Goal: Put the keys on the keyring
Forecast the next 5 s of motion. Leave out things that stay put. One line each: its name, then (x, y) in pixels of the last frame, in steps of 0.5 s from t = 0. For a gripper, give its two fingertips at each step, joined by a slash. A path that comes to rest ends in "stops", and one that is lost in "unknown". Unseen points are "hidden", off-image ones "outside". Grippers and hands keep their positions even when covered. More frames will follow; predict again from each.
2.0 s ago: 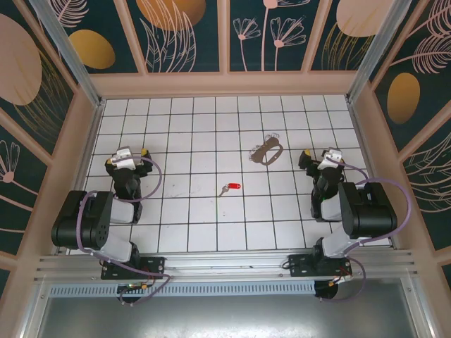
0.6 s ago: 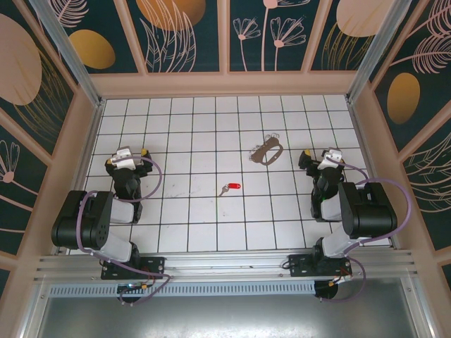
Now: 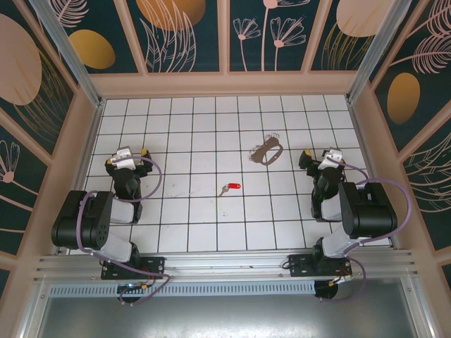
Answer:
metal keyring holder with rings: (267, 150) (267, 150) (267, 150) (267, 150) (265, 149) (263, 151) (260, 159) (251, 184) (250, 189) stops
robot's left gripper: (116, 156)/(141, 150) (124, 140)/(150, 137) (182, 152)/(198, 154) (184, 167)/(197, 168) (185, 168)/(198, 169) (184, 170)/(197, 172) (183, 171)/(195, 172) (183, 173)/(195, 174) (180, 176)/(194, 176) stops
robot's right gripper: (310, 150)/(334, 156) (298, 133)/(324, 135) (260, 143)/(277, 138) (253, 147)/(262, 143) (253, 146)/(259, 144) (252, 145)/(253, 145) (252, 151)/(253, 151) (242, 176)/(242, 176) (237, 182)/(242, 179) (239, 184)/(246, 180) (240, 186)/(244, 184)

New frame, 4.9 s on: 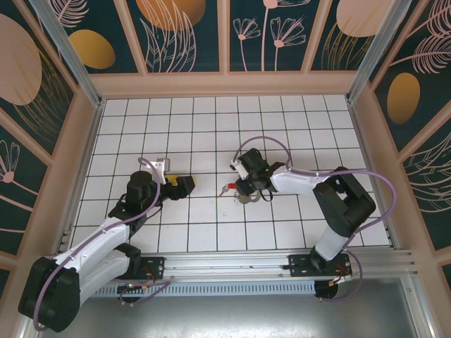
metal keyring holder with rings: (250, 189) (250, 189) (242, 192) (233, 194) (230, 203) (228, 204) (227, 204) (227, 205) (230, 205) (227, 205) (223, 203)
robot's left gripper: (180, 177)/(194, 178) (180, 178)/(194, 179) (185, 175)/(198, 178) (197, 169)/(202, 179) (217, 183)/(220, 196) (220, 187)/(222, 195) (219, 190)/(221, 199) (223, 194)/(224, 201) stops
robot's right gripper: (240, 187)/(244, 183) (242, 185)/(242, 185) (241, 177)/(241, 177) (233, 189)/(233, 188) (231, 197)/(231, 197) (231, 198)/(231, 198) (229, 197)/(229, 197) (227, 199)/(227, 199) (226, 199)/(226, 199) (228, 202)/(229, 195) (228, 199)/(230, 192)

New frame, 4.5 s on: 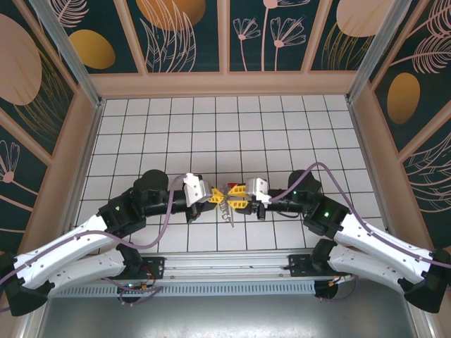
metal keyring holder with rings: (227, 205) (223, 203) (220, 201) (215, 200) (212, 199) stops
key with red tag: (229, 188) (229, 188) (229, 188) (229, 188) (229, 188) (229, 188) (229, 188) (229, 190) (230, 196) stops
robot's left gripper: (223, 197)/(223, 197) (224, 197)/(224, 197) (215, 193)/(215, 194) (208, 192)/(209, 193) (205, 191)/(205, 192) stops
robot's right gripper: (228, 202)/(229, 195) (228, 199)/(230, 193) (232, 189)/(238, 178) (235, 179)/(242, 173) (228, 183)/(237, 177) (224, 189)/(230, 183) (226, 190)/(230, 186) (227, 193)/(229, 191) (228, 197)/(233, 192) (227, 198)/(232, 193) (225, 197)/(231, 188)

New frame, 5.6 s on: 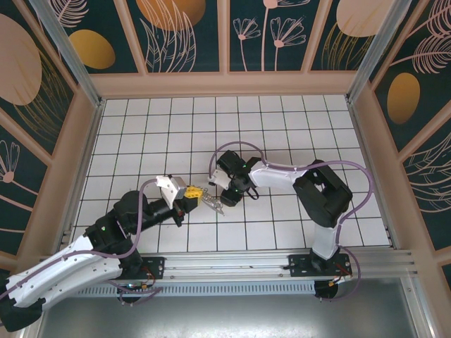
robot's right gripper: (226, 201)/(230, 193) (228, 198)/(229, 196) (229, 194)/(229, 194) (230, 203)/(230, 203) (230, 202)/(231, 201) (229, 197)/(233, 194) (231, 200)/(239, 192) (231, 203)/(236, 196) (230, 202)/(234, 197) stops

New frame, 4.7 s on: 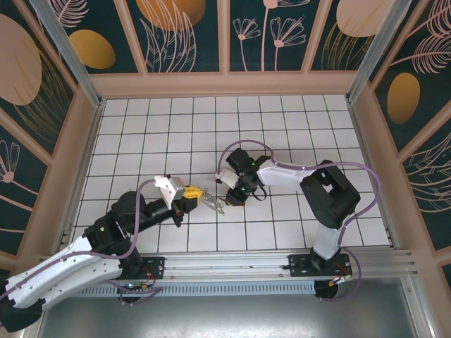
metal keyring holder with rings: (209, 200) (209, 199) (212, 200) (216, 200) (220, 207) (222, 213) stops
key with red tag: (232, 201) (231, 200) (233, 196) (235, 192) (233, 196) (229, 204) (226, 208) stops
robot's left gripper: (202, 191)/(202, 192) (201, 191)/(202, 191) (201, 191)/(202, 191) (203, 192)/(203, 192) (216, 201)/(216, 202) (218, 204)/(218, 205) stops
robot's right gripper: (231, 201)/(232, 199) (231, 202)/(232, 201) (231, 199)/(231, 199) (229, 187)/(229, 187) (235, 189)/(235, 189) (229, 199)/(229, 199) (227, 206)/(227, 206) stops

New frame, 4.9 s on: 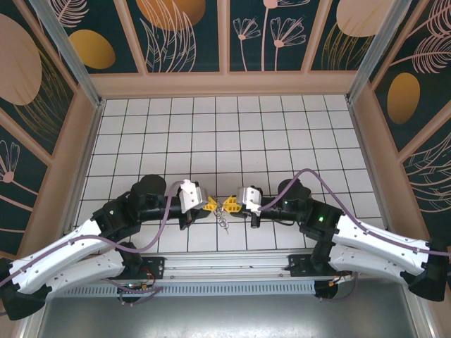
metal keyring holder with rings: (221, 215) (220, 215) (220, 215) (218, 216) (219, 216) (222, 218) (222, 221) (221, 225) (220, 225) (221, 222) (220, 219)

